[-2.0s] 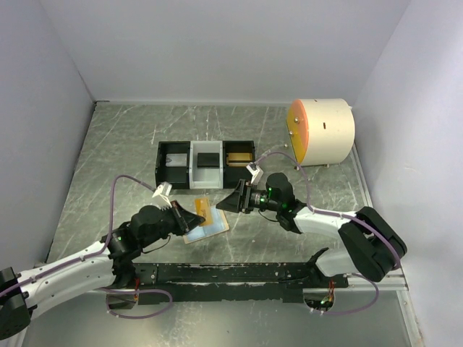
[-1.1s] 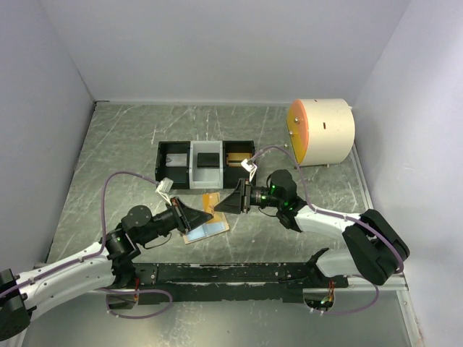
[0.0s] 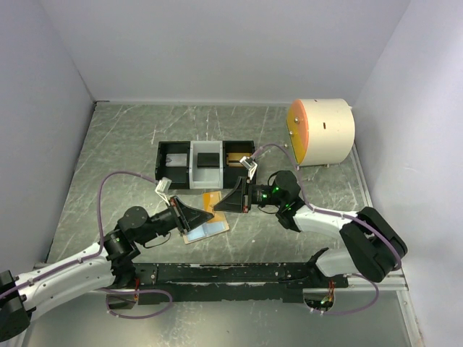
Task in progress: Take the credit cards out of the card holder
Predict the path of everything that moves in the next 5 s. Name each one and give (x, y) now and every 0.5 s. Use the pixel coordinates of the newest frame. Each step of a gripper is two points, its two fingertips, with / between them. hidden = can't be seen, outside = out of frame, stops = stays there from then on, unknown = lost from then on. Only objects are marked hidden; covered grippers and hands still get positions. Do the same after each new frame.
orange credit card: (213, 205) (212, 205) (213, 200) (215, 193) (216, 189) hidden (246, 147) hidden hidden hidden hidden
robot's left gripper: (212, 215)/(212, 215) (209, 216)/(212, 216) (193, 214)/(205, 213) (163, 202)/(187, 200) (131, 186)/(158, 181) (123, 185)/(149, 179) stops
robot's right gripper: (214, 207)/(214, 207) (214, 207)/(214, 207) (216, 202)/(217, 202) (225, 192)/(226, 192) (219, 189)/(220, 189) (229, 178)/(230, 177) (247, 149)/(249, 148) (242, 154)/(243, 153) (242, 157)/(243, 156) (241, 154)/(241, 153) (241, 159)/(241, 158)

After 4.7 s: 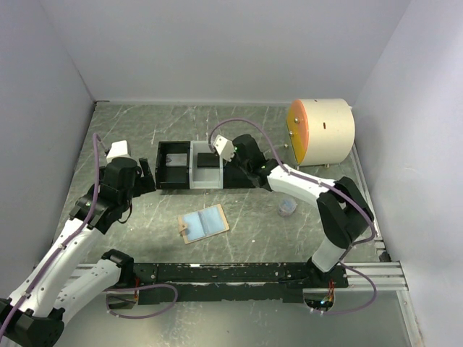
robot's right gripper: (243, 157)/(244, 156) (239, 159)/(240, 158) (239, 155)/(239, 154) (240, 158)/(241, 154) (243, 163)/(245, 158) (242, 163)/(246, 156) (232, 155)/(239, 152) (233, 170)/(238, 169) (234, 167)/(238, 167) (236, 166)/(240, 166) (237, 164)/(240, 164)

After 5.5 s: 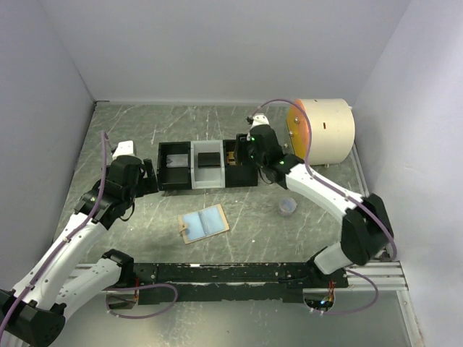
robot's right gripper: (234, 155)/(246, 153) (225, 189)/(239, 184) (209, 215)/(227, 208) (204, 220)/(221, 212) (203, 221)/(219, 214) (203, 220)/(216, 214) (196, 224)/(213, 214) (198, 213)/(217, 204) (187, 227)/(201, 219) (185, 233)/(203, 222) (189, 230)/(200, 223)

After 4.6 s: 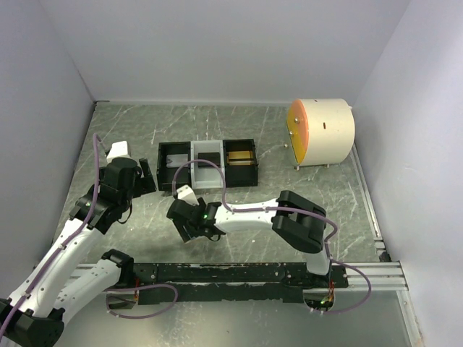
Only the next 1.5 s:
robot's right gripper: (187, 232)/(203, 222) (189, 229)/(200, 222) (181, 214)/(202, 203) (256, 161)/(283, 162)

